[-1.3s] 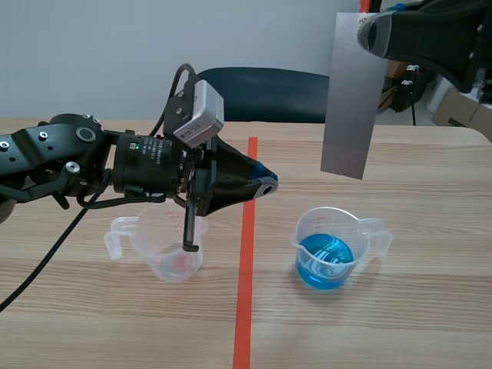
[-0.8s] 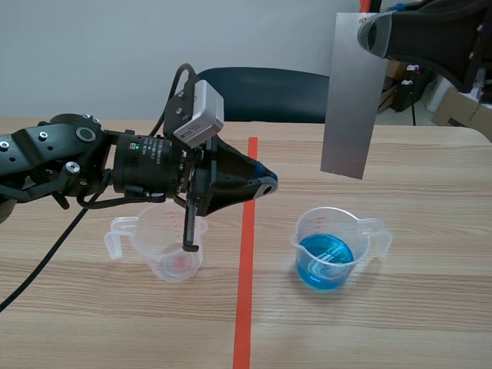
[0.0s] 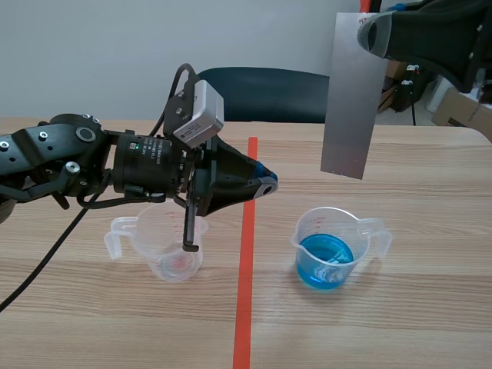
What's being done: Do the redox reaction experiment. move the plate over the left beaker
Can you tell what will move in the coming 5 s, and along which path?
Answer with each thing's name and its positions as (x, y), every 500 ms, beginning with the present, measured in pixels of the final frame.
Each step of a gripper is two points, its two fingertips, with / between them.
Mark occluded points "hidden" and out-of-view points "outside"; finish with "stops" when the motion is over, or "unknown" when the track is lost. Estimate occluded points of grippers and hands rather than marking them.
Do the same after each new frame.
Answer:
metal plate with red clip: (354, 91) (354, 92) (353, 90) (350, 84) (342, 91) (297, 96) (243, 100) (182, 106) (141, 131) (125, 136) (124, 144)
robot's left gripper: (269, 179)/(269, 179) (269, 179)/(269, 179) (269, 179)/(269, 179) (269, 179)/(269, 179) (237, 168)/(237, 168) (138, 180)/(138, 180) (70, 242)/(70, 242) (49, 286)/(49, 286) (47, 320)/(47, 320) (26, 352)/(26, 352) (33, 358)/(33, 358)
robot's right gripper: (357, 51)/(357, 50) (357, 51)/(357, 50) (357, 52)/(357, 51) (352, 43)/(353, 43) (350, 46)/(350, 46) (305, 61)/(305, 61) (254, 65)/(254, 65) (161, 73)/(162, 73) (117, 100)/(118, 100) (106, 104)/(107, 104) (101, 111)/(101, 111)

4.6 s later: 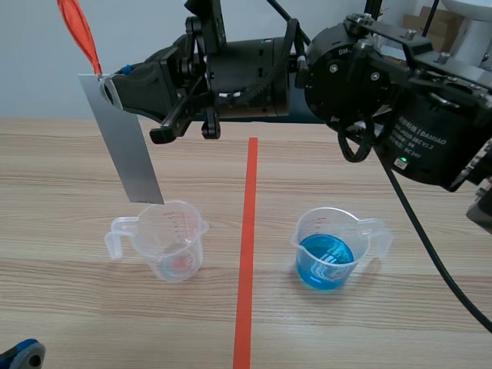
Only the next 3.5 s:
metal plate with red clip: (123, 135) (124, 146) stops
robot's left gripper: (27, 355)/(27, 355) (33, 357)/(33, 357) (13, 345)/(42, 362) outside stops
robot's right gripper: (100, 101)/(100, 101) (101, 111)/(101, 111) stops

